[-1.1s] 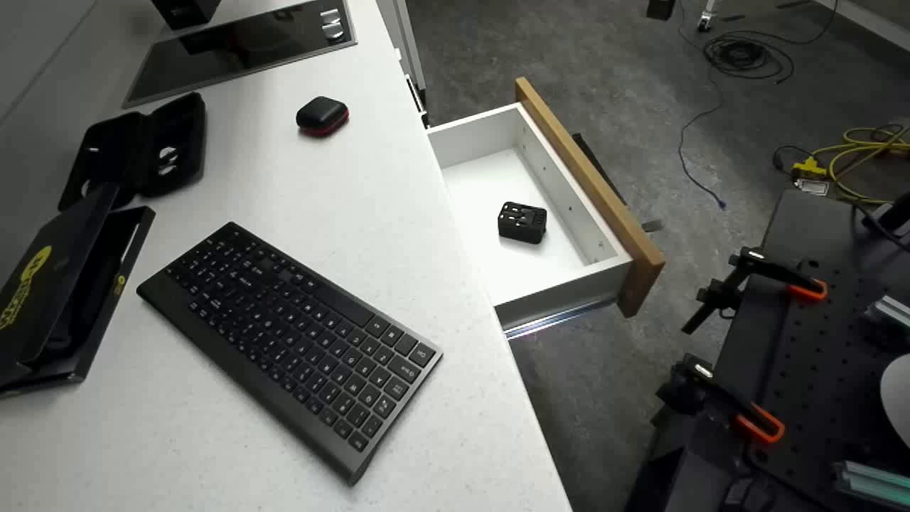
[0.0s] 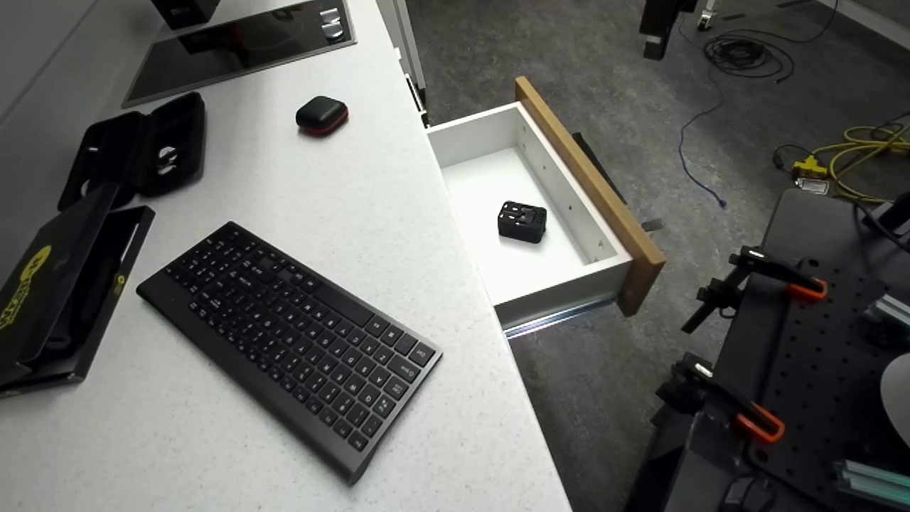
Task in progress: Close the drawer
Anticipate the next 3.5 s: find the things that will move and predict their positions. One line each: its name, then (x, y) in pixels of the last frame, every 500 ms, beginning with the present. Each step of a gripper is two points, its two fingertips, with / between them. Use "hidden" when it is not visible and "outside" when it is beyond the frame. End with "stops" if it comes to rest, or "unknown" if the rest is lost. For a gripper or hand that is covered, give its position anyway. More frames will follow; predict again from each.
white drawer with wooden front: (540, 210) (540, 210) (540, 210) (540, 210) (537, 211) (508, 219) (451, 235) hidden
black robot gripper: (653, 57)/(687, 14) (632, 94)/(665, 57) (628, 94)/(663, 57) (621, 118)/(658, 83) (593, 146)/(630, 116) (547, 168)/(583, 141) (501, 187)/(536, 158) (467, 197)/(499, 168)

